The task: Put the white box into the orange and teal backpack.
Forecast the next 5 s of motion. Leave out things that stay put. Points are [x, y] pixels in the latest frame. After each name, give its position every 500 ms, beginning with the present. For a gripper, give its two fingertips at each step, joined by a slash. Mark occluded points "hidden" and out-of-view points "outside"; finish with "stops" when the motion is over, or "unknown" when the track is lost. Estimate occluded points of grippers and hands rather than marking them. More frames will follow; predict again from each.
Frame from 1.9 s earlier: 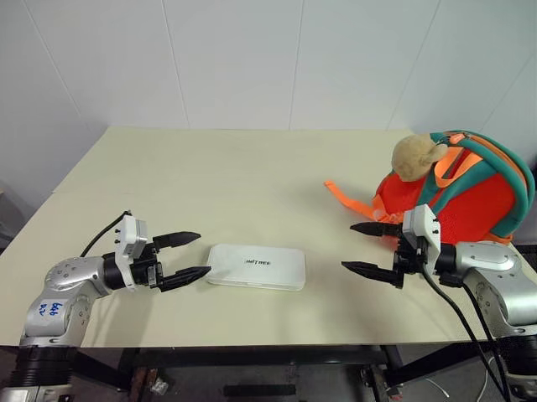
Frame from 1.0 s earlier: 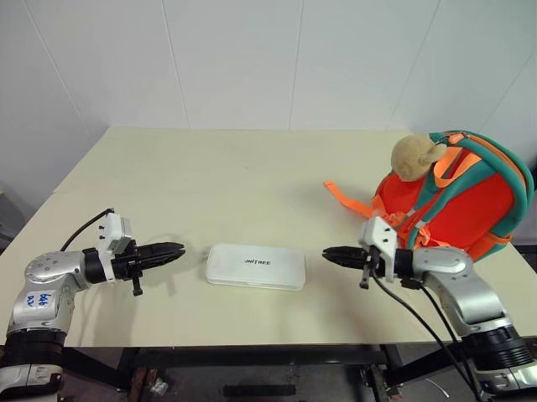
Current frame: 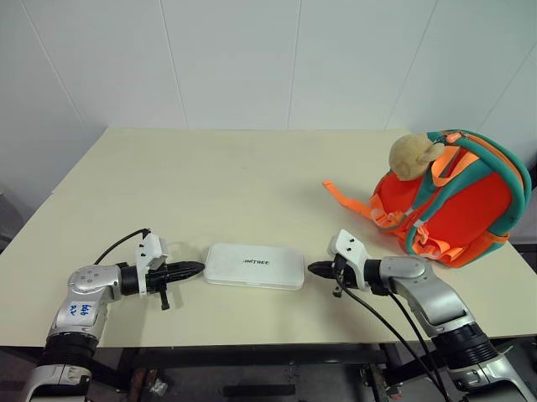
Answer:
white box: [255, 266] [259, 264] [263, 263] [263, 263] [263, 263] [263, 263] [264, 259] [263, 256] [261, 255] [262, 250] [236, 225]
left gripper: [205, 267]/[205, 265] [210, 267]/[210, 265] [215, 267]/[215, 265] [208, 267]/[205, 267] [202, 266]/[196, 268] [211, 262]/[203, 266] [231, 256]/[221, 263] [240, 251]/[229, 259] [244, 250]/[234, 259] [243, 247]/[236, 256] [219, 228]/[215, 236]
right gripper: [307, 268]/[308, 266] [309, 265]/[309, 263] [310, 261]/[310, 260] [312, 260]/[318, 255] [315, 259]/[326, 250] [310, 265]/[323, 256] [299, 271]/[315, 262] [292, 274]/[310, 262] [292, 277]/[309, 264] [292, 283]/[307, 268] [342, 249]/[365, 237]

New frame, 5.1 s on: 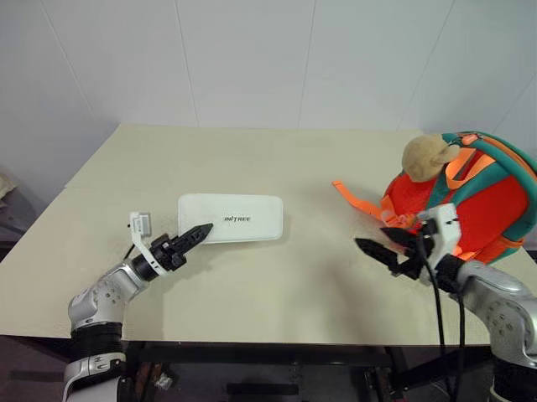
white box: [230, 219] [231, 217] [231, 217] [225, 216] [205, 208] [190, 210] [180, 206] [179, 192] [172, 165] [179, 149] [215, 176]
orange and teal backpack: [456, 199] [456, 199] [456, 199] [451, 197] [405, 198] [326, 210] [316, 243] [314, 245] stops
tan plush zipper charm: [421, 157] [421, 157] [421, 157] [406, 148] [353, 136] [279, 157] [281, 215] [273, 228] [272, 234] [281, 245] [284, 248]
left gripper: [213, 224]/[210, 231] [214, 223]/[210, 231] [213, 223]/[210, 231] [208, 223]/[205, 230] [190, 216]/[186, 224] [175, 216]/[173, 224] [166, 214]/[164, 222] [163, 202]/[161, 210] [150, 178]/[148, 189] [149, 166]/[147, 178] [187, 194]/[180, 198]
right gripper: [354, 240]/[379, 229] [377, 222]/[405, 217] [389, 205]/[414, 206] [387, 191]/[398, 198] [331, 185]/[338, 191] [293, 215]/[304, 217] [303, 274]/[313, 269] [290, 278]/[301, 273] [286, 275]/[296, 270] [292, 277]/[303, 272] [294, 278]/[304, 273]

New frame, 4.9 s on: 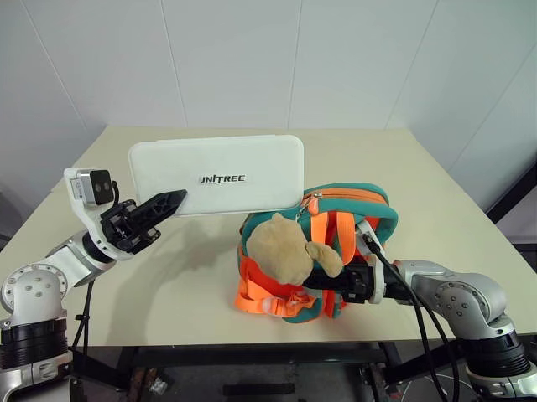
white box: [216, 175] [208, 178] [184, 194] [186, 210] [201, 216] [224, 219] [236, 220] [255, 224] [279, 228] hidden hidden
tan plush zipper charm: [286, 250] [277, 244] [273, 242] [277, 243] [285, 243] [296, 246] [311, 256] [313, 252] [305, 240] [301, 235] [299, 231]
left gripper: [187, 192]/[180, 198] [187, 204]/[180, 201] [172, 229]/[168, 219] [172, 243]/[170, 228] [184, 244]/[183, 229] [202, 244]/[202, 229] [211, 241]/[212, 225] [227, 245]/[230, 229] [251, 248]/[254, 234] [271, 245]/[274, 231] [287, 243]/[291, 228]
right gripper: [294, 279]/[305, 274] [290, 276]/[300, 271] [289, 276]/[299, 271] [289, 275]/[299, 270] [289, 275]/[299, 270] [288, 275]/[298, 270] [287, 275]/[297, 270] [285, 273]/[295, 268] [282, 271]/[292, 266] [280, 269]/[290, 265] [278, 268]/[288, 264]

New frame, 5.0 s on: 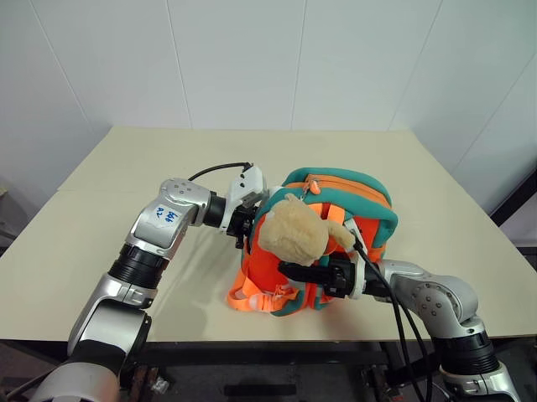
orange and teal backpack: [317, 240] [313, 242] [311, 243] [311, 243] [311, 243] [310, 243] [310, 243] [310, 242] [310, 241] [309, 242] [303, 240]
tan plush zipper charm: [299, 231] [297, 239] [296, 242] [296, 242] [295, 242] [293, 242] [291, 243] [292, 242] [297, 238] [278, 227] [209, 219]
left gripper: [287, 243]/[291, 228] [252, 241]/[254, 211] [241, 230]/[242, 210] [256, 225]/[256, 218] [264, 232]/[264, 220] [258, 235]/[261, 210] [253, 238]/[257, 200] [265, 249]/[270, 204] [297, 260]/[299, 217] [279, 236]/[277, 218] [212, 223]/[210, 211]

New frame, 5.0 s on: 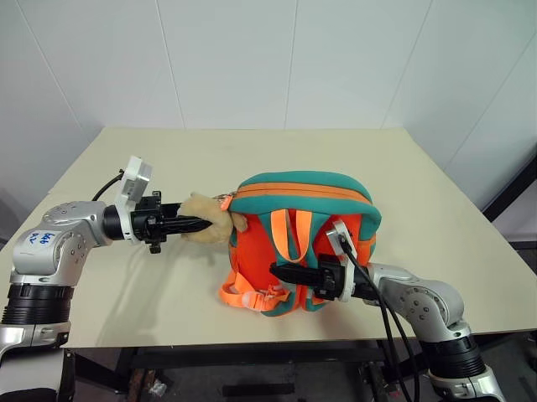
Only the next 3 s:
tan plush zipper charm: [209, 219] [214, 227] [220, 226] [212, 238] [204, 250] [207, 253] [216, 250]
left gripper: [212, 223]/[210, 211] [218, 227]/[213, 223] [223, 222]/[216, 224] [216, 238]/[211, 234] [208, 254]/[205, 243] [204, 264]/[201, 241] [199, 271]/[193, 237]
right gripper: [269, 269]/[279, 265] [269, 269]/[279, 265] [268, 270]/[279, 265] [268, 270]/[278, 265] [267, 270]/[277, 265] [285, 276]/[298, 257] [313, 280]/[324, 245]

